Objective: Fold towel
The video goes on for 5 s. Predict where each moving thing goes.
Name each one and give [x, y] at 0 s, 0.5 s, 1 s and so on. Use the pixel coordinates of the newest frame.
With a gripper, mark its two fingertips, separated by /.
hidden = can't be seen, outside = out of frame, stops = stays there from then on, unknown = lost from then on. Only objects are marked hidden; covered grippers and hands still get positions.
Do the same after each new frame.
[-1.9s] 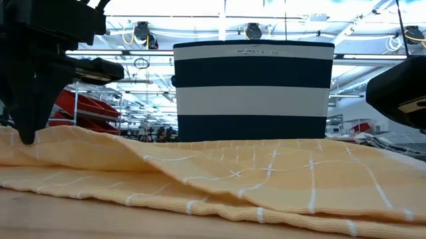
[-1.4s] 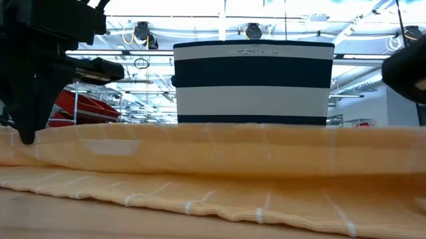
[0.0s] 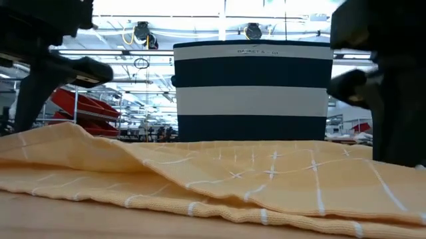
yellow checked towel: [214, 175] [214, 171] [213, 167] [213, 166] [213, 166] [211, 170] [209, 173] [208, 173] [208, 174] [210, 178] [211, 178]
robot's left gripper: [14, 142]/outside outside [32, 140]/outside [119, 131]/[103, 138] [142, 140]/[134, 146] [152, 147]/[147, 149] [140, 149]/[135, 150] [139, 158]/[138, 158] [138, 158]/[137, 158] [128, 150]/[128, 150] [128, 139]/[128, 139]
robot's right gripper: [392, 172]/[384, 171] [413, 195]/[404, 193] outside [395, 147]/[389, 147] [406, 178]/[399, 176] [419, 200]/[411, 197] outside/[423, 205] outside/[424, 207] outside outside outside

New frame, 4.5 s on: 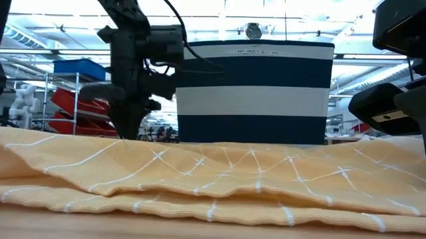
yellow checked towel: [210, 178] [211, 178] [211, 179] [212, 179] [212, 179] [212, 179] [213, 182] [202, 172] [203, 176] [213, 186] [213, 188]
robot's left gripper: [128, 150]/[128, 150] [128, 139]/[128, 139] [131, 133]/[122, 135] [73, 117]/[41, 109] [6, 95]/outside outside outside outside outside outside outside

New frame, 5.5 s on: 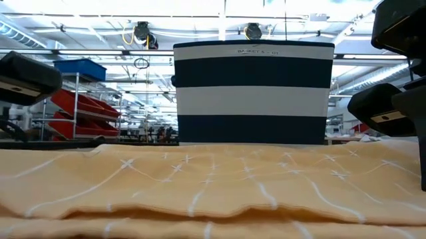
yellow checked towel: [213, 189] [209, 178] [208, 170] [210, 169] [210, 168] [209, 168] [212, 166] [228, 157] [235, 152] [226, 151] [220, 149]
robot's left gripper: outside outside outside outside outside outside [33, 128]/outside [205, 42]/[189, 32] [287, 50]/[290, 42] [297, 65]/[306, 64] [294, 89]/[302, 90]
robot's right gripper: outside outside [378, 200]/[375, 198] outside outside outside outside [400, 119]/[400, 119] [349, 111]/[349, 111] [318, 113]/[318, 113] [300, 95]/[300, 95]

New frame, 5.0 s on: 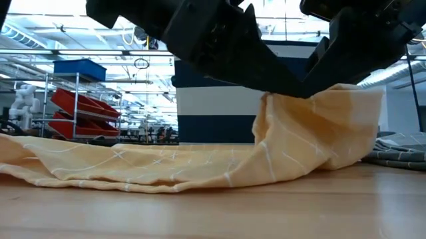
yellow checked towel: [220, 149] [220, 145] [218, 144] [213, 135] [178, 139] [169, 133] [165, 110] [165, 102] [160, 102] [157, 80] [180, 74]
robot's left gripper: [294, 89]/[302, 90] [287, 97]/[289, 100] [282, 101]/[282, 101] [245, 101]/[244, 101] [138, 109]/[136, 109] [118, 107]/[116, 107] [132, 2]/[131, 2] [133, 2]/[132, 1] [199, 31]/[199, 31] outside outside
robot's right gripper: [300, 95]/[300, 95] [295, 84]/[295, 84] [306, 72]/[301, 77] [420, 120]/[368, 126] outside/[409, 141] [397, 160]/[368, 141] [373, 179]/[355, 161] [367, 170]/[366, 169] [350, 98]/[350, 98] outside outside

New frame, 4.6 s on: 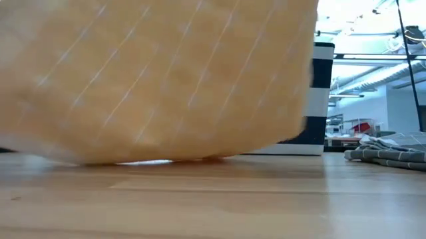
yellow checked towel: [156, 74] [186, 74] [215, 73] [245, 73] [238, 87] [223, 106] [233, 127] [233, 131] [230, 136] [223, 145] [236, 145]
robot's left gripper: outside outside outside outside outside [103, 82]/[101, 82] [107, 103]/[106, 103] [102, 92]/[101, 92] [107, 125]/[106, 125] [171, 65]/[171, 65] [181, 95]/[181, 95]
robot's right gripper: outside outside outside outside outside outside outside outside outside [391, 75]/[391, 75] [349, 110]/[349, 110]

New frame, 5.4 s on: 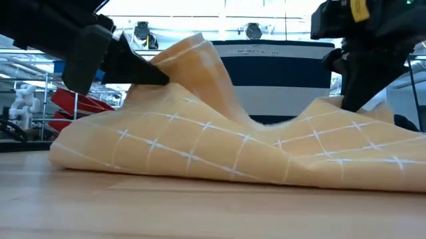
yellow checked towel: [233, 139] [233, 141] [225, 137] [220, 142] [214, 148] [214, 148] [214, 150] [215, 154] [216, 159] [215, 167] [213, 175]
robot's left gripper: [167, 79]/[167, 80] [161, 104]/[162, 104] [150, 112]/[150, 112] [149, 114]/[149, 114] [149, 115]/[149, 115] [147, 122]/[147, 122] [145, 118]/[150, 121] [143, 105]/[151, 110] [147, 138]/[150, 144] [141, 166]/[131, 171] [111, 178]/[81, 184]
robot's right gripper: [343, 115]/[343, 115] [327, 114]/[327, 114] [313, 111]/[313, 111] [309, 109]/[310, 104] [319, 110]/[319, 106] [316, 120]/[316, 121] [316, 134]/[315, 134] [306, 132]/[303, 134] [328, 143]/[320, 146] [367, 133]/[352, 142] [371, 153]/[366, 157]

